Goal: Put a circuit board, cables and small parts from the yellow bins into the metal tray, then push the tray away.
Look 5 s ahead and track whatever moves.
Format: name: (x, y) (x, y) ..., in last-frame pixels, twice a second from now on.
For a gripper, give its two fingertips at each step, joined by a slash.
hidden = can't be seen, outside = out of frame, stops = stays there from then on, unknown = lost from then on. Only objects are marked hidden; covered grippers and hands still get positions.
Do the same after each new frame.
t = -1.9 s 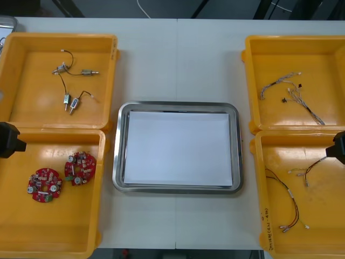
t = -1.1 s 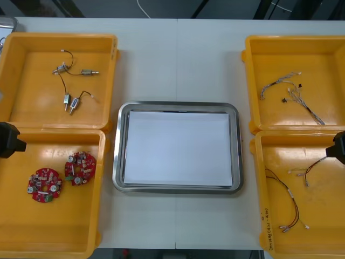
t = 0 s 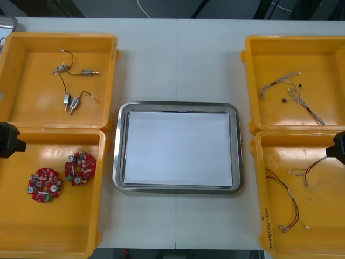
left gripper: (25, 144)/(24, 151) (25, 144)/(24, 151) (25, 144)/(24, 151) (25, 144)/(24, 151) (25, 144)/(24, 151) (25, 144)/(24, 151) (25, 144)/(24, 151) (25, 144)/(24, 151) (26, 143)/(25, 150) (27, 151)/(26, 158) (28, 162)/(27, 169)
right gripper: (326, 149)/(327, 156) (326, 149)/(327, 156) (326, 149)/(327, 156) (326, 149)/(327, 156) (326, 149)/(327, 156) (330, 148)/(331, 156) (335, 147)/(336, 155) (341, 156)/(342, 163) (342, 158)/(341, 164) (343, 160)/(343, 171) (342, 158)/(344, 175)

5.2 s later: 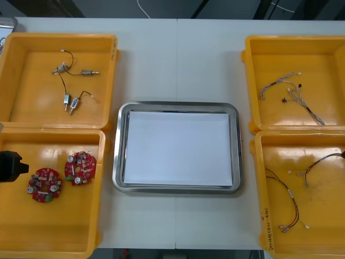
red round circuit board: (45, 185) (45, 185) (45, 185) (45, 185) (45, 185) (41, 185) (37, 184) (38, 178) (53, 165) (87, 155) (122, 156)
red and black cable harness: (321, 164) (321, 164) (321, 164) (321, 164) (321, 164) (321, 164) (321, 163) (320, 163) (321, 165) (325, 169) (333, 168)
left gripper: (29, 165)/(27, 172) (38, 175)/(36, 184) (41, 179)/(38, 189) (41, 183)/(39, 191) (42, 187)/(40, 193) (37, 187)/(35, 193) (31, 186)/(30, 192) (32, 179)/(30, 185) (47, 164)/(45, 170) (82, 152)/(79, 158) (118, 152)/(115, 157)
right gripper: (342, 155)/(344, 173) (334, 148)/(344, 166) (326, 149)/(339, 167) (319, 152)/(331, 170) (312, 154)/(324, 172) (310, 154)/(321, 172) (308, 153)/(320, 171) (309, 155)/(316, 168) (312, 161)/(316, 167) (325, 163)/(328, 169) (337, 161)/(341, 167)

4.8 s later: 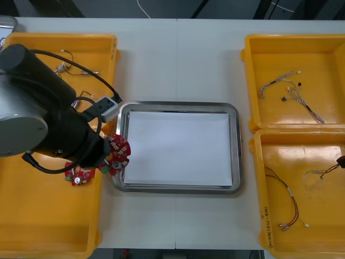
red round circuit board: (111, 154) (139, 159) (142, 159) stops
red and black cable harness: (330, 169) (337, 168) (342, 190) hidden (340, 125) (325, 132) (311, 139) (292, 144) (247, 140) (219, 137) hidden
left gripper: (107, 151)/(103, 156) (136, 155)/(132, 160) (140, 155)/(136, 160) (143, 152)/(133, 164) (140, 149)/(128, 162) (117, 131)/(106, 142) (94, 112)/(84, 123) (73, 97)/(67, 106) (65, 90)/(62, 96) (61, 80)/(59, 86) (60, 74)/(57, 80)
right gripper: (337, 161)/(341, 167) outside outside outside outside outside outside (304, 156)/(308, 162) (261, 151)/(263, 156) (232, 146)/(234, 151) (219, 149)/(220, 155)

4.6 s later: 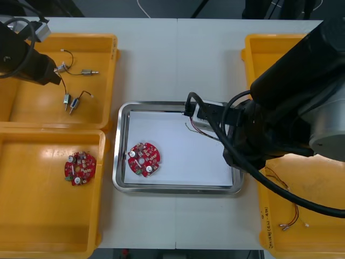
red and black cable harness: (214, 136) hidden hidden (196, 159) stops
small metal solenoid with black wire: (63, 66) (63, 66) (63, 66) (63, 66) (63, 66) (63, 66) (62, 65) (60, 68) (56, 68) (52, 64) (63, 65)
left gripper: (61, 78)/(58, 84) (60, 73)/(57, 79) (58, 68)/(55, 73) (57, 64)/(54, 70) (61, 66)/(57, 72) (67, 67)/(61, 74) (67, 70)/(63, 74) (63, 71)/(60, 76) (59, 71)/(56, 75) (55, 67)/(52, 72) (67, 68)/(64, 73)
right gripper: (227, 145)/(229, 151) (217, 150)/(218, 156) (206, 155)/(207, 161) (201, 161)/(201, 167) (197, 164)/(198, 171) (198, 160)/(199, 174) (203, 153)/(205, 167) (208, 126)/(215, 137) (228, 104)/(237, 113) (271, 89)/(276, 97) (303, 85)/(307, 92)

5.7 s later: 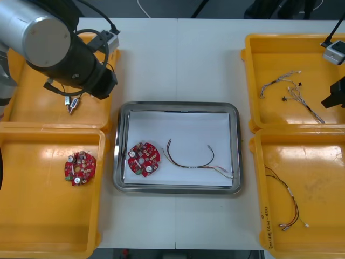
small metal solenoid with black wire: (108, 79) hidden hidden hidden hidden hidden (139, 122) stops
grey-white twisted cable harness: (303, 103) (303, 103) (303, 103) (303, 103) (303, 103) (303, 103) (303, 104) (304, 103) (308, 98) (315, 87) (288, 78)
left gripper: (112, 82)/(108, 87) (126, 100)/(122, 104) (139, 118)/(135, 121) (143, 127)/(138, 130) (144, 128)/(139, 129) (147, 128)/(136, 129) (143, 116)/(133, 119) (120, 93)/(113, 100) (95, 79)/(91, 87) (73, 74)/(70, 81) (69, 74)/(64, 81)
right gripper: (322, 102)/(326, 108) (320, 101)/(324, 107) (318, 100)/(322, 106) (314, 101)/(318, 107) (310, 106)/(314, 111) (305, 112)/(309, 118) (305, 110)/(308, 114) (306, 104)/(309, 108) (311, 96)/(313, 101) (323, 85)/(325, 91) (297, 75)/(299, 81)

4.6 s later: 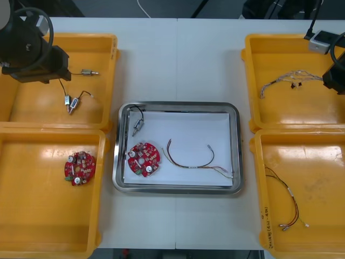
grey-white twisted cable harness: (315, 80) (281, 78) (247, 82) (218, 111) (206, 127) (196, 131) (195, 132) (197, 131) (199, 135) (200, 138) (200, 138)
small metal solenoid with black wire: (66, 97) (66, 97) (66, 97) (66, 97) (66, 97) (66, 97) (66, 98) (63, 98) (59, 97) (55, 95) (47, 89)
left gripper: (71, 73)/(68, 81) (68, 74)/(63, 81) (67, 77)/(58, 82) (70, 85)/(56, 89) (71, 93)/(58, 95) (72, 100)/(60, 100) (71, 103)/(62, 103) (66, 103)/(60, 103) (63, 102)/(57, 102) (59, 100)/(53, 101) (52, 96)/(45, 96)
right gripper: (323, 79)/(325, 85) (291, 74)/(292, 80) (257, 76)/(258, 82) (228, 104)/(228, 109) (212, 121)/(212, 126) (199, 125)/(199, 131) (197, 126)/(197, 132) (198, 123)/(199, 135) (201, 122)/(202, 135) (205, 121)/(206, 134) (210, 116)/(211, 128)

